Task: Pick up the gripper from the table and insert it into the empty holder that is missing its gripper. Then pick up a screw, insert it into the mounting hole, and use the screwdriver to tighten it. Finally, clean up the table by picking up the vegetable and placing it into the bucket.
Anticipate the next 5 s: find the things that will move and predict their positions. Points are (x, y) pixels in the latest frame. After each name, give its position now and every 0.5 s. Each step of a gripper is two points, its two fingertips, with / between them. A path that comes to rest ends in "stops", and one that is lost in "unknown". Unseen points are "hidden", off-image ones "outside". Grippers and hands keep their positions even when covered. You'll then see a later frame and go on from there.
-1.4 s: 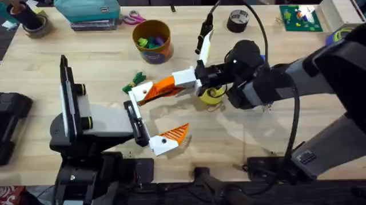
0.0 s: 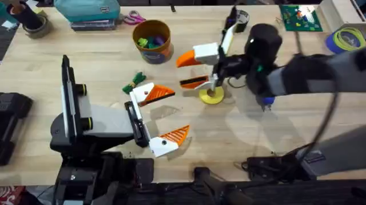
right gripper: (177, 67)/(180, 84) (197, 71)/(200, 83) (217, 75)/(220, 82) (237, 80)/(240, 81) (229, 89)/(232, 90) (220, 95)/(223, 96) (210, 94)/(214, 94) (206, 93)/(210, 92) (203, 92)/(208, 91) (201, 92)/(208, 88) (199, 92)/(210, 85)

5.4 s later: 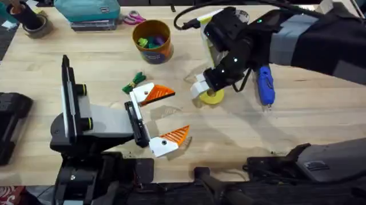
right gripper: (199, 93)/(210, 85) (199, 92)/(210, 85) (200, 91)/(210, 84) (202, 90)/(209, 85) (204, 89)/(208, 86) (204, 88)/(207, 86) (205, 88)/(207, 86) (207, 81)/(209, 80) (213, 46)/(216, 45) (207, 43)/(210, 42) (182, 55)/(185, 54)

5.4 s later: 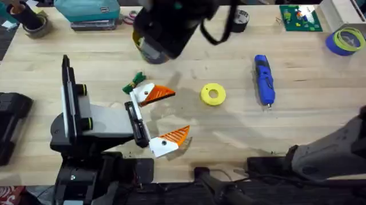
right gripper: (153, 61)/(156, 60) (146, 70)/(148, 68) (146, 79)/(147, 77) (146, 86)/(148, 84) (146, 89)/(148, 87) (146, 90)/(147, 88) (145, 92)/(147, 90) stops

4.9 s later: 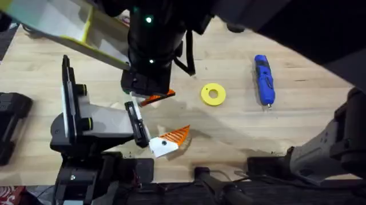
right gripper: (145, 94)/(146, 92) (145, 94)/(147, 92) (145, 95)/(147, 92) (145, 95)/(147, 92) (146, 95)/(147, 92) (146, 95)/(148, 92) (146, 95)/(148, 92) (145, 97)/(148, 90) (145, 105)/(151, 81) (150, 102)/(163, 65) (175, 91)/(190, 52)

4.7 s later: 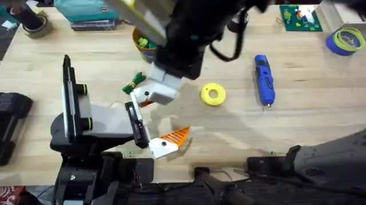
small black screw: (146, 93) (146, 93) (146, 93) (146, 93) (146, 93) (148, 99) (151, 105) (152, 109) stops
left gripper: (176, 93)/(190, 126) (176, 93)/(190, 126) (176, 93)/(190, 126) (176, 94)/(190, 126) (176, 94)/(189, 126) (178, 99)/(187, 120) (181, 104)/(185, 113) (182, 108)/(183, 109) stops
right gripper: (153, 97)/(170, 58) (189, 87)/(204, 49) (202, 104)/(209, 66) (210, 114)/(211, 77) (210, 114)/(210, 77) (232, 90)/(237, 64) (259, 59)/(271, 48) (281, 41)/(302, 38) (266, 54)/(295, 52) (254, 68)/(281, 67) (250, 72)/(277, 71)

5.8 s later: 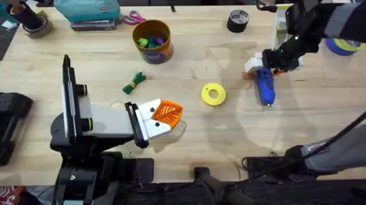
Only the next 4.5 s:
blue electric screwdriver: (265, 81) (265, 78) (266, 75) (276, 53) (274, 13) (232, 2) (188, 3) (162, 5) (140, 12) (130, 20)
right gripper: (248, 75)/(274, 73) (252, 71)/(274, 70) (256, 68)/(273, 67) (258, 65)/(273, 65) outside outside outside outside outside outside

